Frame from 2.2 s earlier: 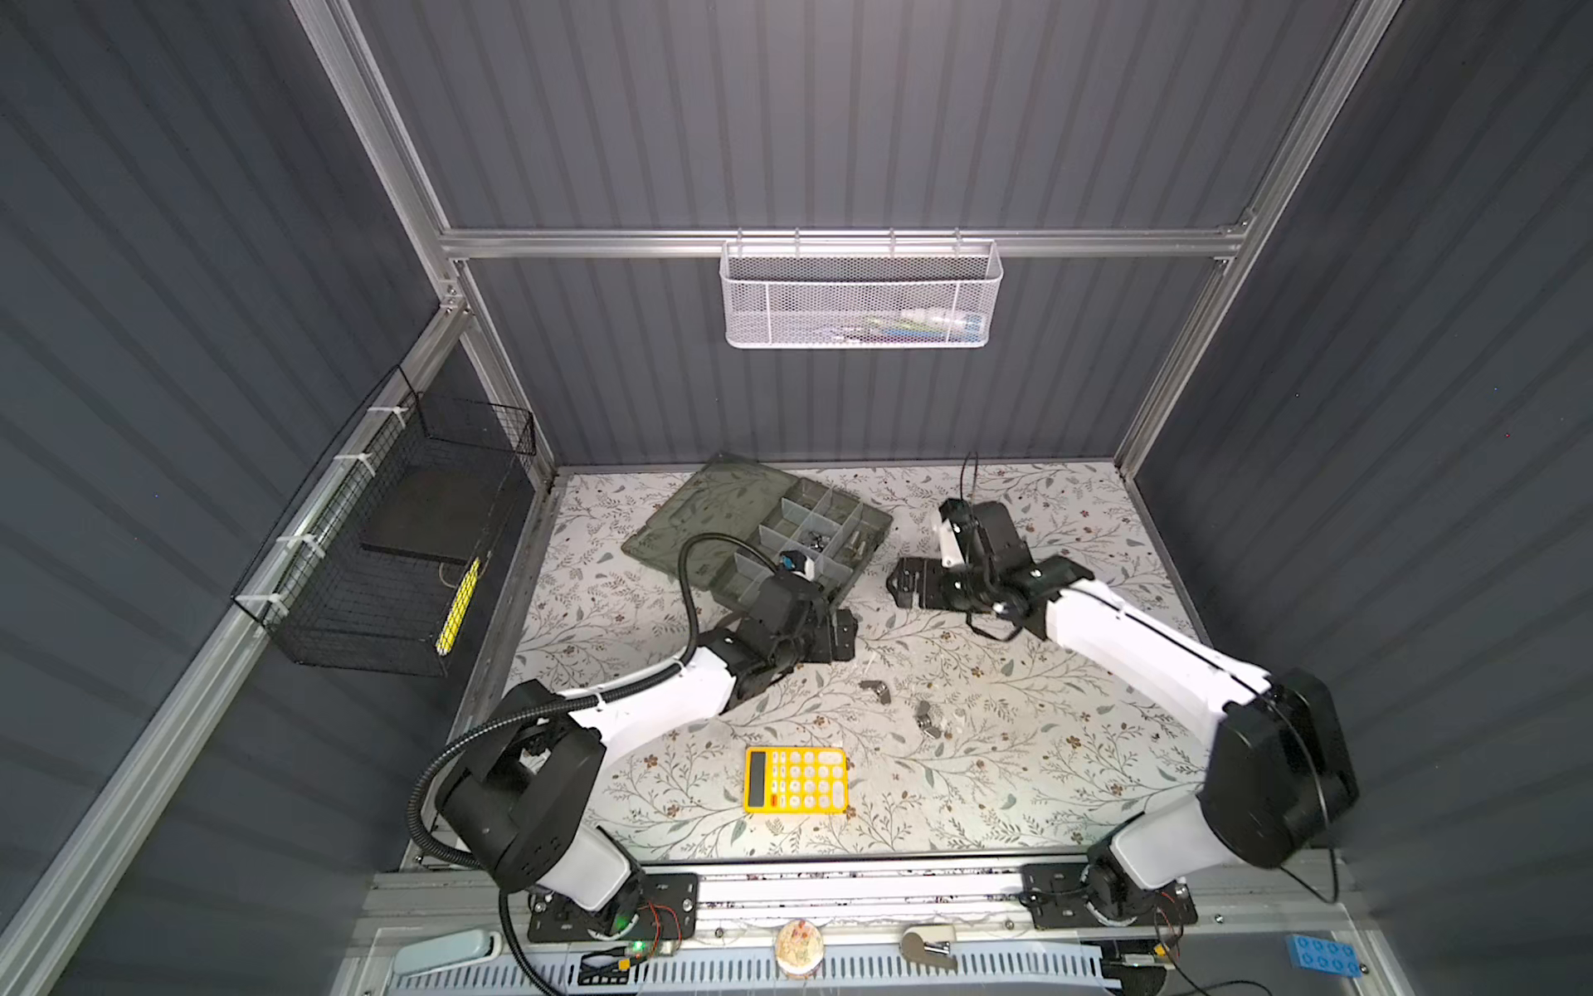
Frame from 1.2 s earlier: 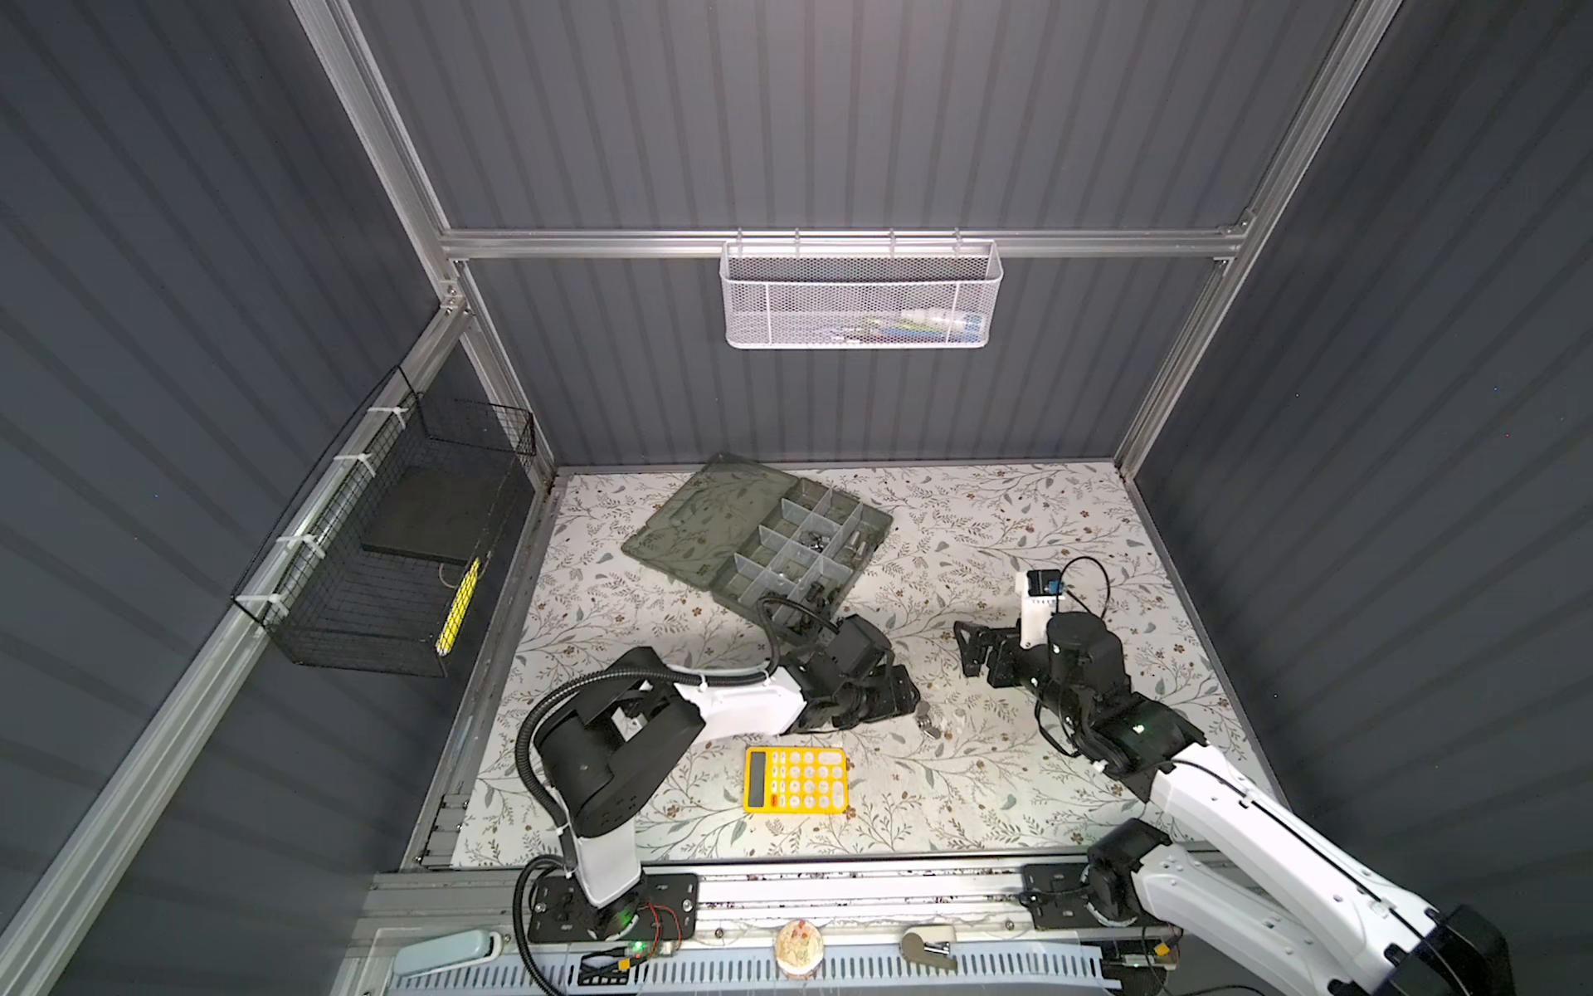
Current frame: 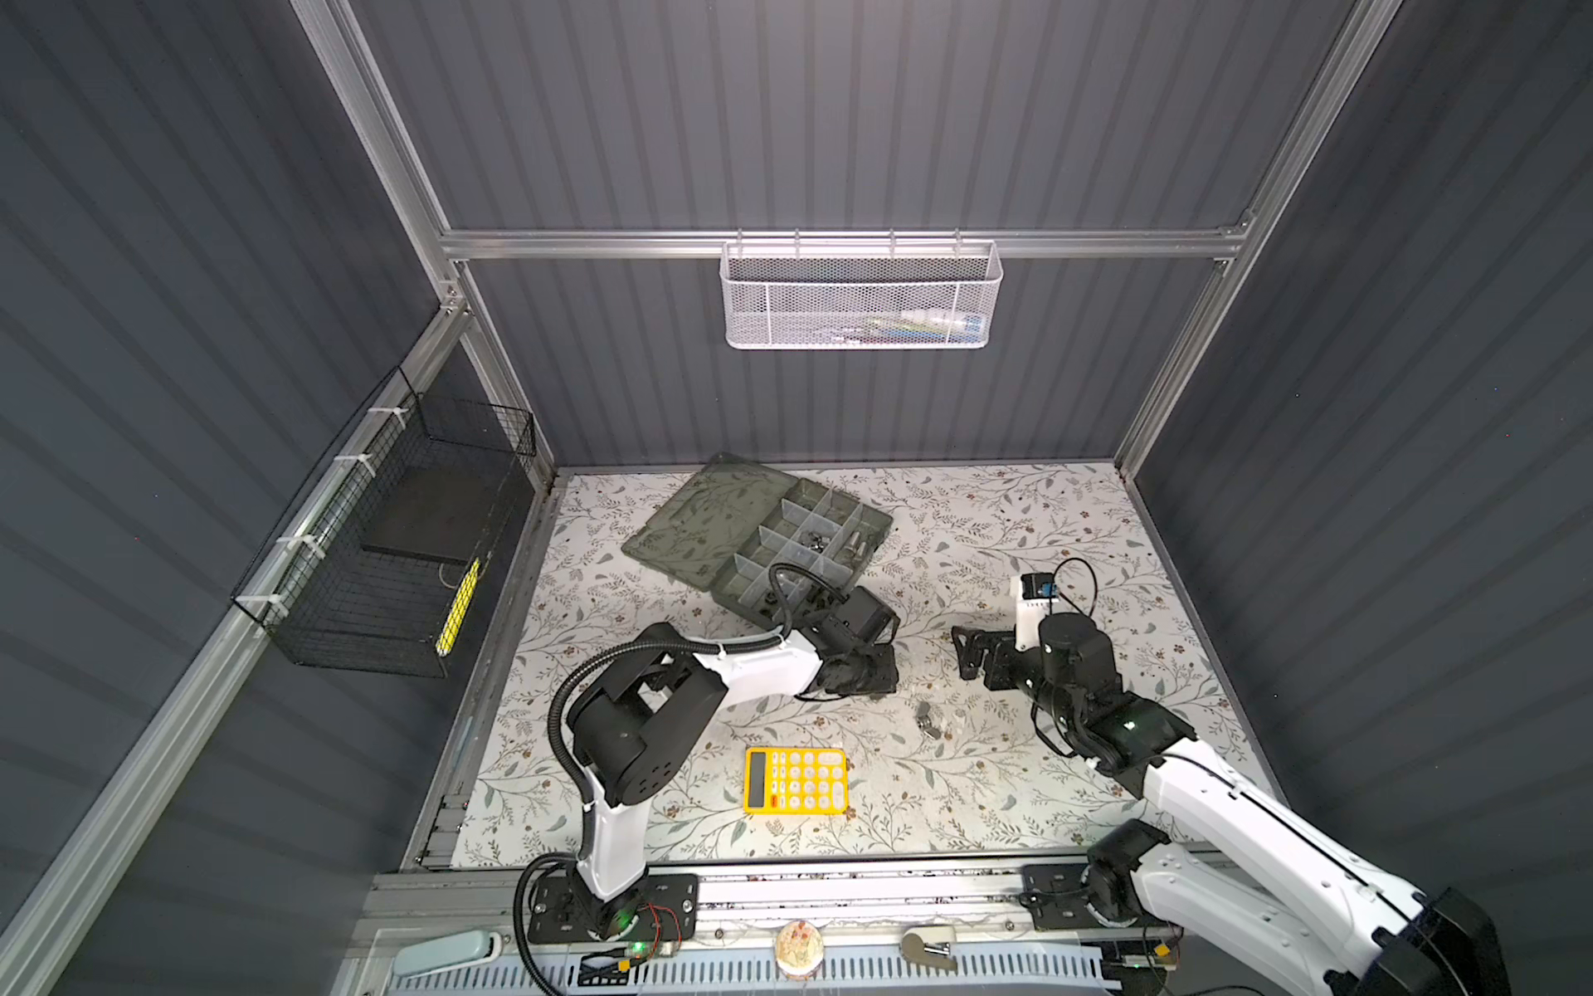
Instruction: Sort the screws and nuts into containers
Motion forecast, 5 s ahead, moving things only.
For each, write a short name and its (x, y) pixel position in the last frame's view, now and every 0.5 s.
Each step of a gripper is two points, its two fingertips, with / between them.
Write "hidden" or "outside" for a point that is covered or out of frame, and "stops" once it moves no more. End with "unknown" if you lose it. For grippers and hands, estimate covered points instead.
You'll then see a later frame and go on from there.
robot's left gripper: (869, 679)/(896, 677) (875, 685)/(895, 687) (868, 686)/(881, 689) (860, 687)/(872, 690) (848, 631)/(860, 632) (835, 638)/(861, 639) (846, 692)/(878, 695) (854, 686)/(876, 688) (859, 682)/(870, 684) (860, 682)/(870, 682) (861, 637)/(871, 637)
robot's right gripper: (954, 630)/(1013, 628) (952, 630)/(1010, 628) (951, 631)/(1009, 629) (948, 632)/(1006, 629) (936, 632)/(988, 628) stops

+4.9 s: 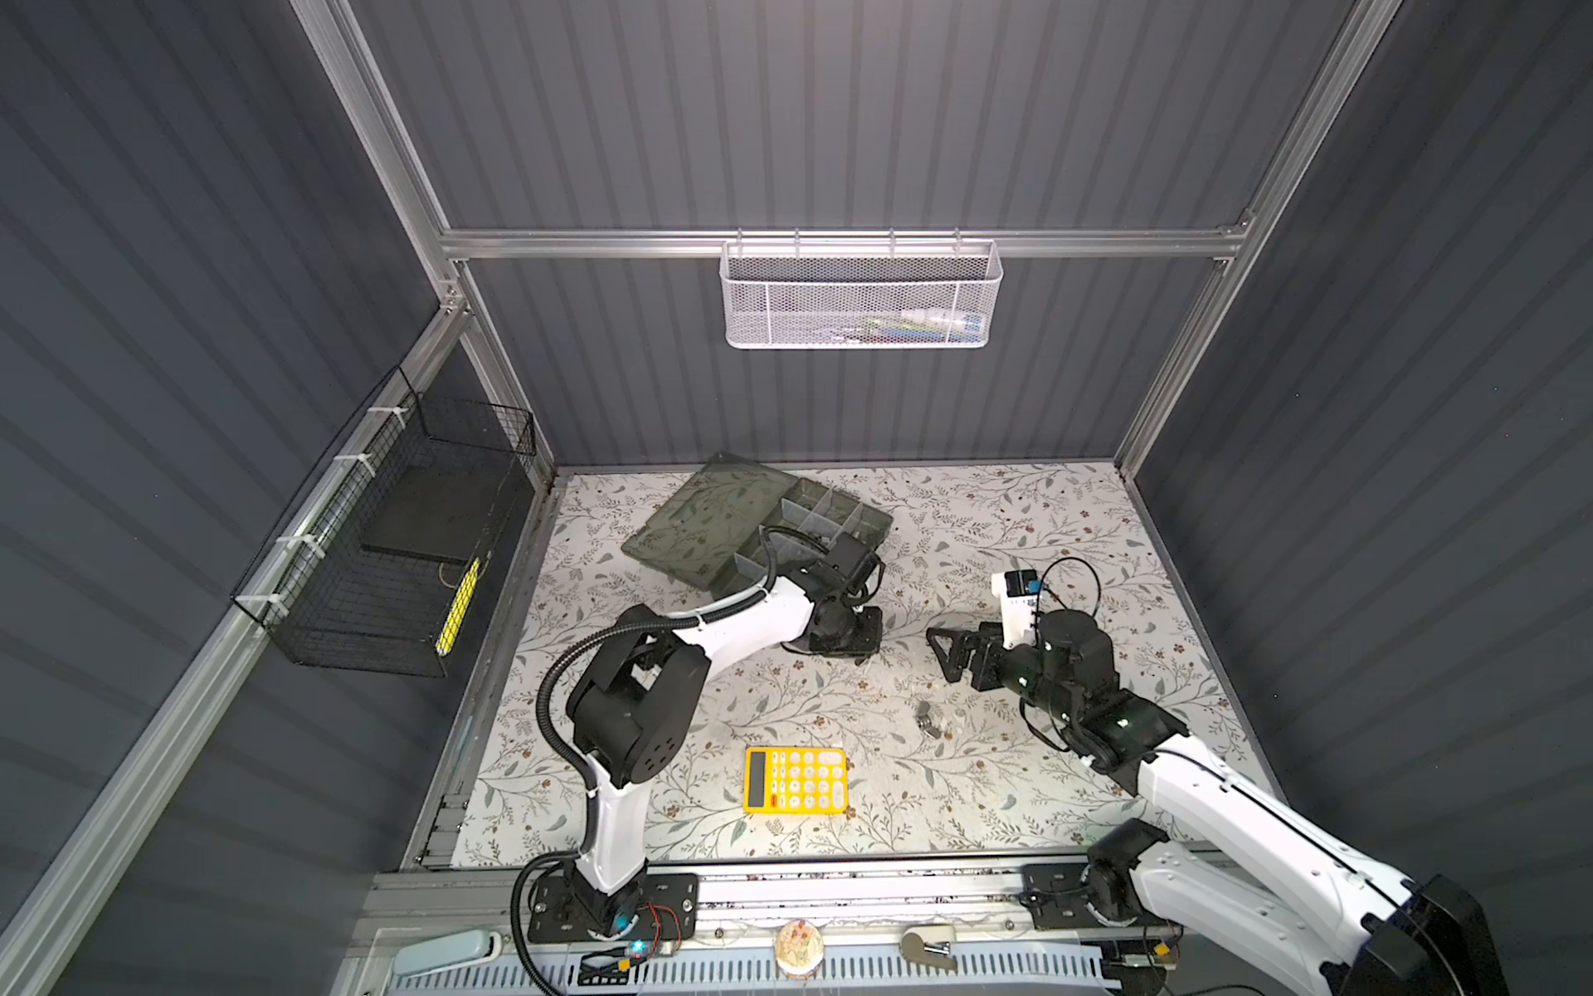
robot's left gripper: (863, 648)/(873, 648) (838, 575)/(848, 573) (814, 541)/(823, 538) (814, 530)/(821, 527) (812, 533)/(824, 528) (797, 526)/(835, 514) (806, 547)/(861, 538) (802, 639)/(854, 630) (808, 649)/(858, 640) stops
robot's right gripper: (929, 632)/(978, 627) (910, 621)/(959, 618) (877, 582)/(925, 581) (866, 590)/(912, 589) (865, 590)/(912, 589) (868, 593)/(915, 592) (888, 598)/(940, 596) (903, 684)/(948, 678) (912, 720)/(938, 715) (914, 716)/(925, 714) (914, 713)/(925, 711)

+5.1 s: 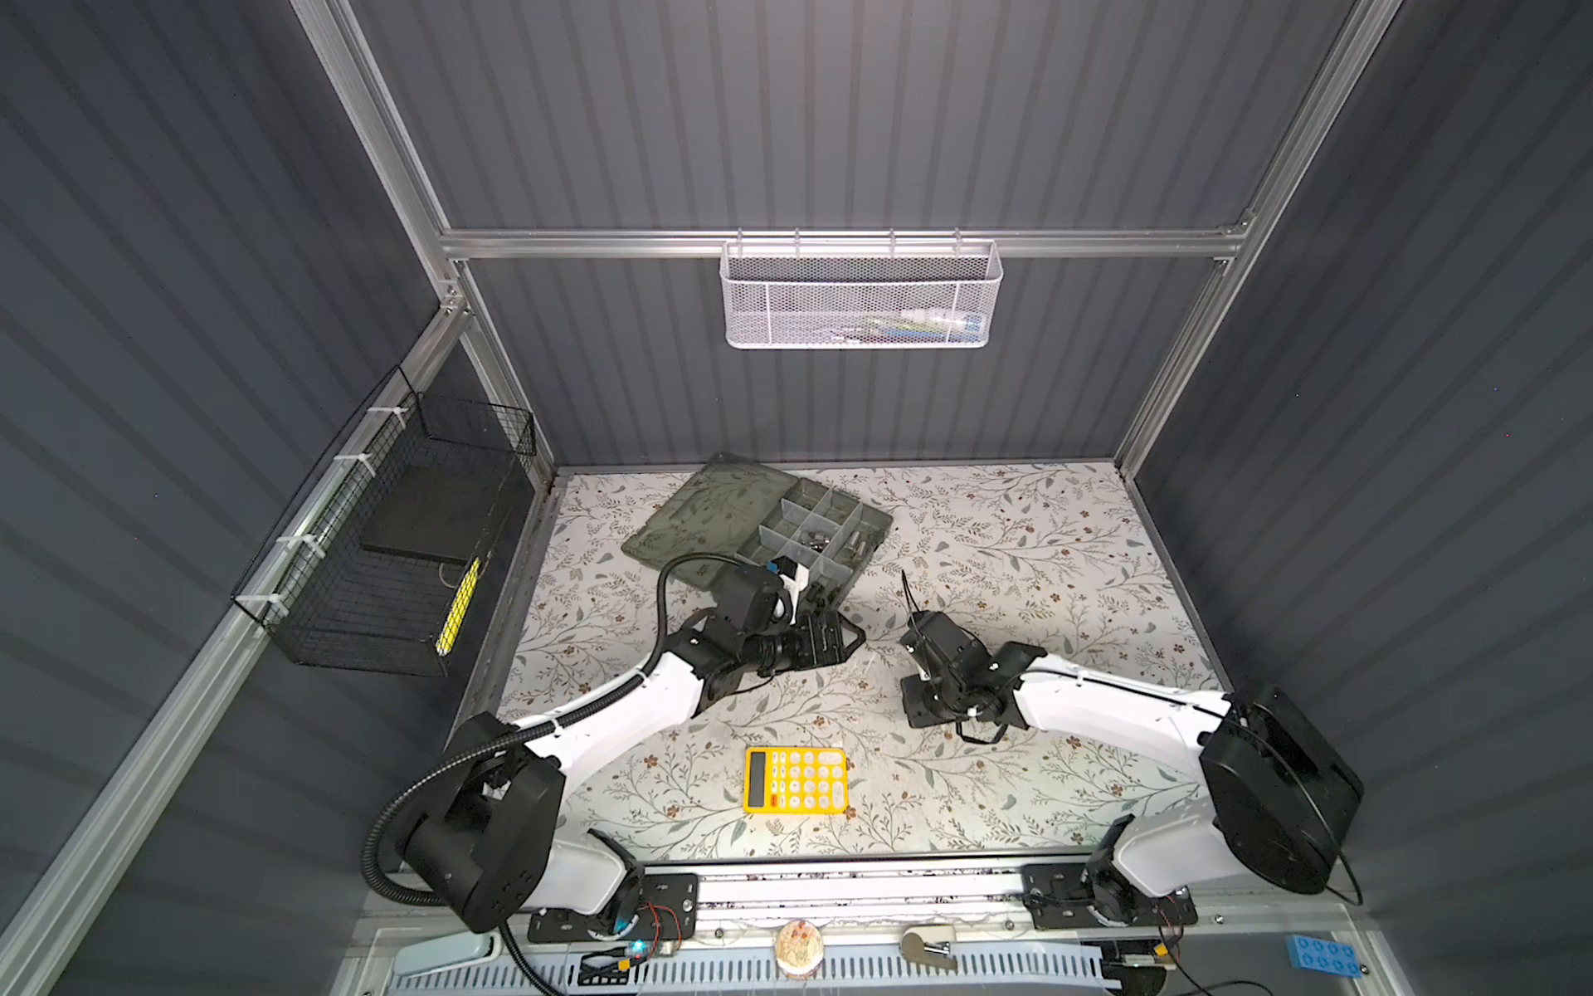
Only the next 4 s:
robot's left gripper: (816, 648)/(864, 638) (812, 611)/(850, 589) (782, 572)/(807, 540) (768, 565)/(789, 531) (760, 565)/(780, 530) (759, 571)/(780, 536) (681, 563)/(729, 537) (594, 620)/(655, 596) (579, 627)/(640, 609)
robot's right gripper: (909, 702)/(920, 700) (885, 600)/(896, 600) (838, 529)/(847, 532) (798, 510)/(805, 514) (799, 519)/(807, 524) (796, 520)/(812, 531) (817, 484)/(859, 504) (980, 547)/(1034, 568) (1059, 595)/(1123, 616)

